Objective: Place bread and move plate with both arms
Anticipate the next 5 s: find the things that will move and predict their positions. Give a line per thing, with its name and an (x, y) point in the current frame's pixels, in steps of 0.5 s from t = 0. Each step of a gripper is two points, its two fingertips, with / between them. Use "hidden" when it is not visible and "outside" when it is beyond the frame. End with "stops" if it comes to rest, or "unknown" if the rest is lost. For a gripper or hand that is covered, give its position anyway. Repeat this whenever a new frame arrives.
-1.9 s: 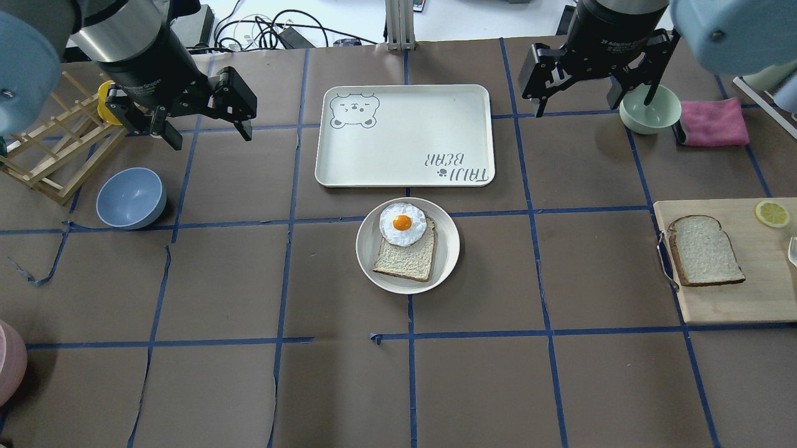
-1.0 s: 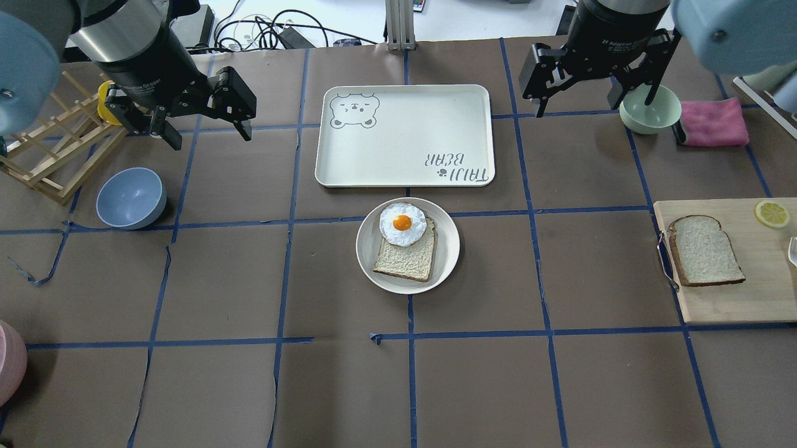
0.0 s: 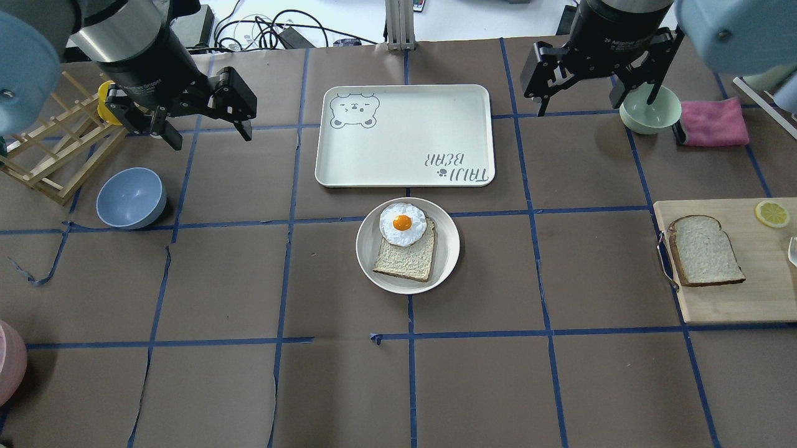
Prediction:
robot's right gripper: (541, 110)/(611, 103) (542, 110)/(611, 104) (548, 111)/(617, 104) (569, 111)/(638, 104) (607, 121)/(673, 116) (681, 162)/(733, 162) (718, 202)/(758, 200) (723, 215)/(760, 213) (719, 220)/(756, 219) stops

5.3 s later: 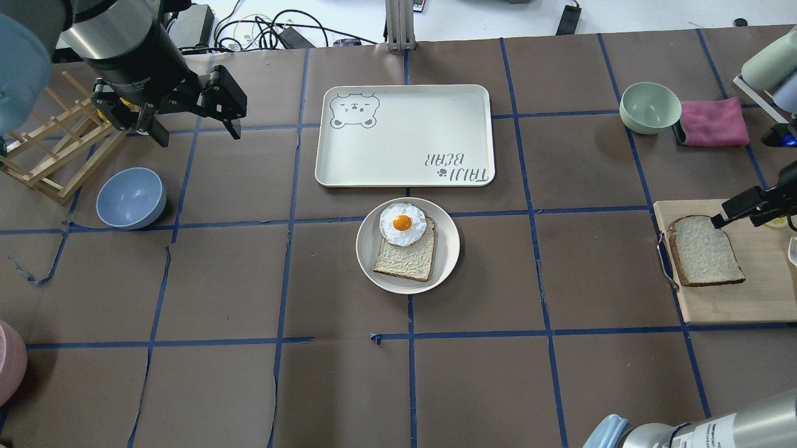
bread slice with dark crust: (705, 250) (705, 250) (704, 251) (702, 254) (700, 256) (703, 259) (690, 240) (614, 190) (475, 188) (416, 200) (398, 220)
robot's right gripper: (717, 223)/(754, 222) (708, 233)/(744, 232) (701, 243)/(738, 242) (704, 248)/(727, 247) (723, 257)/(728, 257) (734, 259)/(737, 259) (723, 223)/(724, 223) (627, 176)/(628, 176) (481, 184)/(482, 184) (422, 198)/(423, 198) (420, 218)/(421, 218)

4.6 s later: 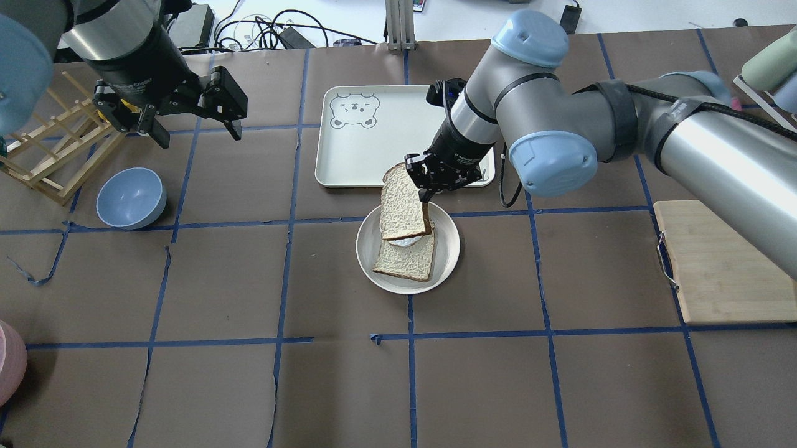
bread slice with dark crust: (403, 203) (397, 222) (398, 227) (398, 230) (398, 230) (398, 230) (398, 230) (398, 230) (398, 230) (396, 228) (392, 222)
robot's left gripper: (170, 142)/(236, 135) (169, 142)/(235, 135) (169, 142)/(236, 135) (170, 143)/(236, 136) (177, 149)/(241, 142) (223, 176)/(278, 165) (290, 228)/(333, 210) (318, 250)/(354, 236) (330, 251)/(362, 239) (347, 248)/(358, 244) (351, 240)/(354, 239)
robot's right gripper: (420, 202)/(420, 202) (420, 222)/(421, 222) (420, 225)/(424, 225) (406, 168)/(447, 166) (479, 122)/(534, 110) (548, 122)/(614, 107) (558, 121)/(626, 106) (567, 118)/(636, 104) stops

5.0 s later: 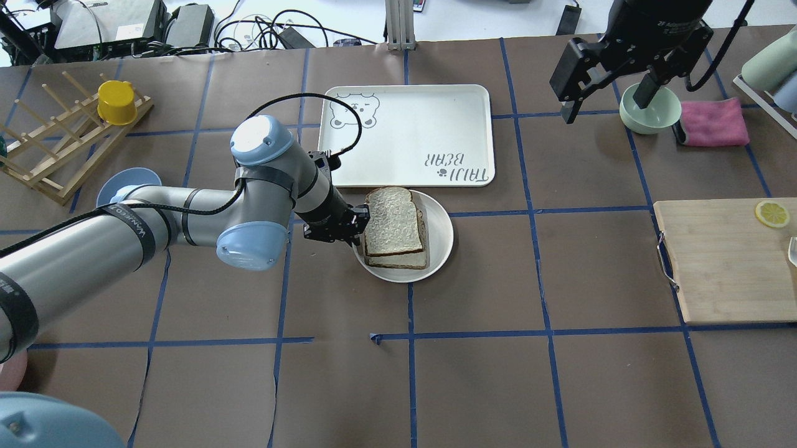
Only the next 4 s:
bread slice with dark crust: (392, 221) (396, 203) (393, 148) (390, 111) (389, 114) (390, 123) stops
round white plate: (402, 235) (404, 218) (403, 161) (400, 122) (397, 123) (397, 132) stops
pale bread slice: (396, 238) (399, 219) (398, 164) (396, 126) (394, 127) (395, 136) stops
robot's left gripper: (351, 239)/(354, 238) (353, 218)/(355, 217) (353, 164)/(355, 163) (351, 129)/(352, 128) (353, 142)/(355, 141) (341, 143)/(363, 131) (312, 135)/(354, 113) (254, 152)/(311, 132) (197, 171)/(264, 163)

